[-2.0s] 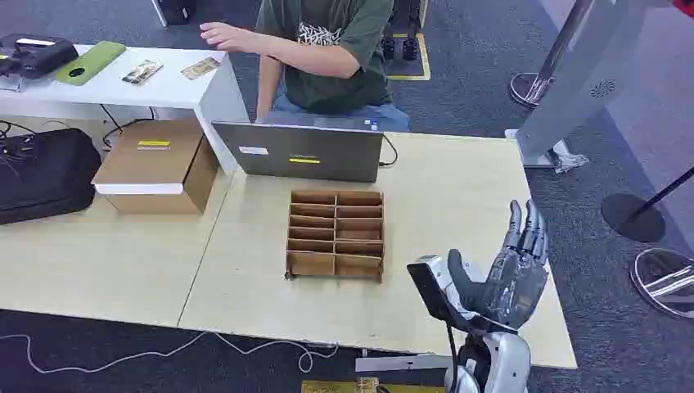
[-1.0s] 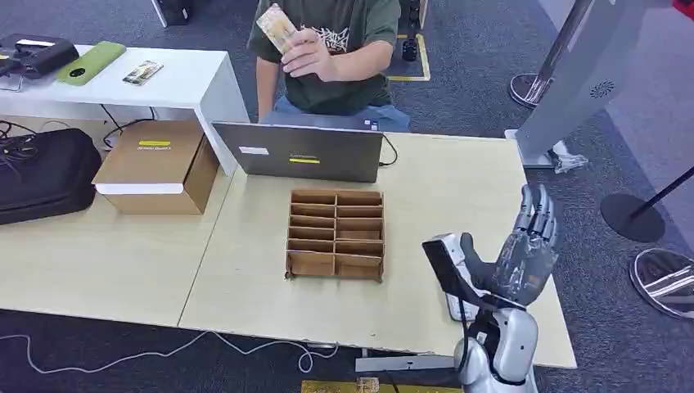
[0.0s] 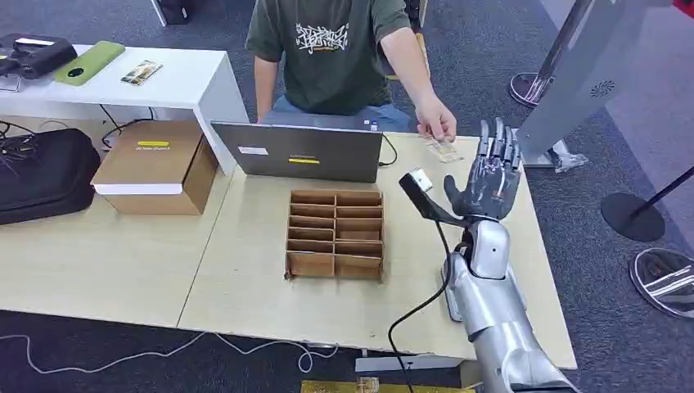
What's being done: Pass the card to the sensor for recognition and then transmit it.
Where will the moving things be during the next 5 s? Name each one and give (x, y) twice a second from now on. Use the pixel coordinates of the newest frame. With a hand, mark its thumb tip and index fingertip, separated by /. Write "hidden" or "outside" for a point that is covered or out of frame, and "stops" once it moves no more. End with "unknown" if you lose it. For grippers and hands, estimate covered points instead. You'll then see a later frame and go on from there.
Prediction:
tan printed card: (442, 148) (436, 152) (432, 155) (436, 148) (442, 157) (460, 192) (474, 225) (469, 249) (464, 273) (461, 275) (459, 262)
robot hand: (449, 178)/(484, 122) (439, 177)/(469, 118) (434, 173)/(456, 121) (441, 156)/(448, 144) (444, 164)/(451, 151) (466, 198)/(475, 186) (484, 229)/(493, 218) (479, 252)/(489, 241) (474, 274)/(486, 263) (471, 275)/(483, 266) (470, 261)/(481, 254)
human hand: (437, 137)/(451, 139) (433, 144)/(447, 149) (430, 149)/(443, 156) (429, 147)/(440, 155) (421, 152)/(429, 161) (408, 153)/(413, 161) (398, 153)/(401, 161) (397, 153)/(401, 161) stops

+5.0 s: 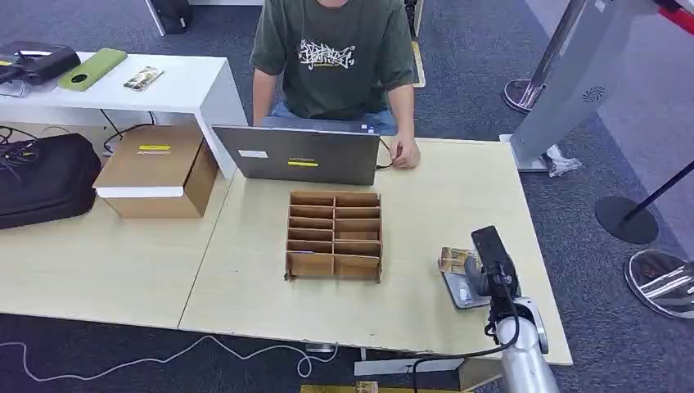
tan printed card: (459, 262) (476, 263) (473, 257) (464, 259) (455, 261) (452, 261) (458, 256) (464, 242) (477, 210) (432, 154) (423, 134)
robot hand: (470, 261)/(481, 254) (484, 263)/(494, 254) (482, 258)/(492, 248) (474, 260)/(483, 248) (466, 262)/(475, 248) (463, 261)/(472, 247) (468, 256)/(479, 243) (476, 241)/(488, 230) (480, 212)/(489, 200) (442, 162)/(449, 151) (428, 141)/(434, 129)
human hand: (393, 155)/(396, 163) (396, 155)/(399, 163) (395, 154)/(398, 162) (395, 154)/(398, 162) (395, 154)/(398, 162) (395, 154)/(398, 162) (395, 154)/(398, 162) (395, 154)/(398, 162) (395, 154)/(398, 162) (428, 145)/(436, 155) (420, 129)/(424, 140)

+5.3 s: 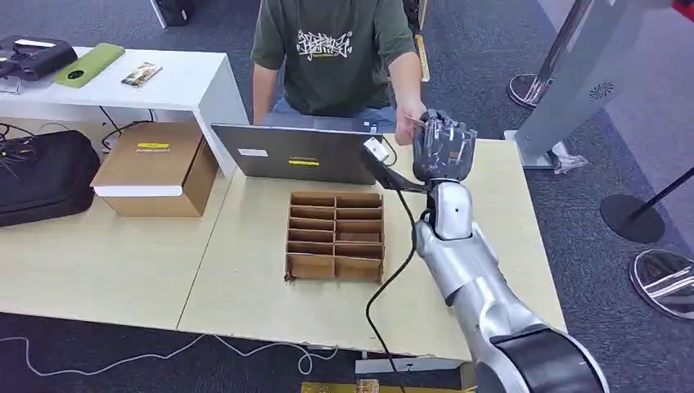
tan printed card: (418, 122) (376, 91) (302, 76) (206, 69) (197, 72) stops
robot hand: (420, 129)/(425, 116) (405, 144)/(421, 98) (414, 173)/(438, 115) (438, 211)/(467, 155) (465, 264)/(500, 209) (450, 293)/(478, 232) (406, 299)/(425, 236) (381, 287)/(399, 226) (362, 280)/(373, 219) (352, 281)/(356, 221) (350, 285)/(353, 227)
human hand: (414, 119)/(416, 130) (381, 93)/(375, 98) (313, 77)/(308, 81) (221, 68)/(226, 75) (247, 67)/(248, 68) (324, 94)/(324, 93) (385, 134)/(390, 139) outside outside outside outside

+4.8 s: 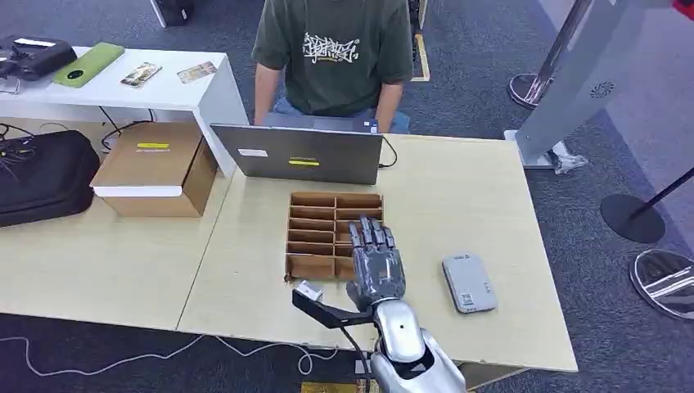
robot hand: (350, 284)/(352, 226) (350, 286)/(354, 228) (368, 282)/(375, 223) (373, 280)/(382, 221) (368, 270)/(379, 207) (353, 277)/(355, 218) (348, 283)/(342, 227) (354, 281)/(349, 225) (366, 277)/(364, 218) (372, 280)/(368, 221) (373, 280)/(370, 221)

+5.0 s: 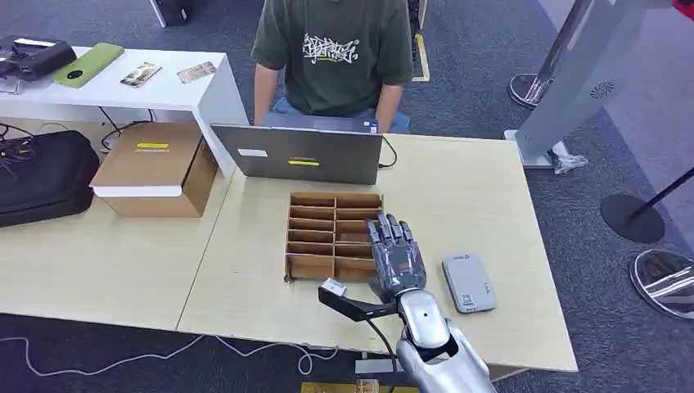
brown printed card: hidden hidden (368, 254) (366, 253) (380, 239) (397, 225) (442, 212) (484, 185) (476, 140) (444, 100) (418, 90)
robot hand: (373, 280)/(370, 221) (374, 269)/(372, 228) (376, 259)/(373, 241) (375, 259)/(370, 239) (390, 243)/(388, 224) (410, 227)/(411, 209) (461, 217)/(462, 202) (508, 195)/(509, 183) (494, 149)/(498, 137) (453, 107)/(461, 93) (426, 98)/(436, 82)
human hand: outside outside outside outside outside outside (375, 99)/(370, 105) (432, 108)/(427, 114) (462, 111)/(463, 122) (433, 99)/(437, 110) (409, 89)/(413, 101)

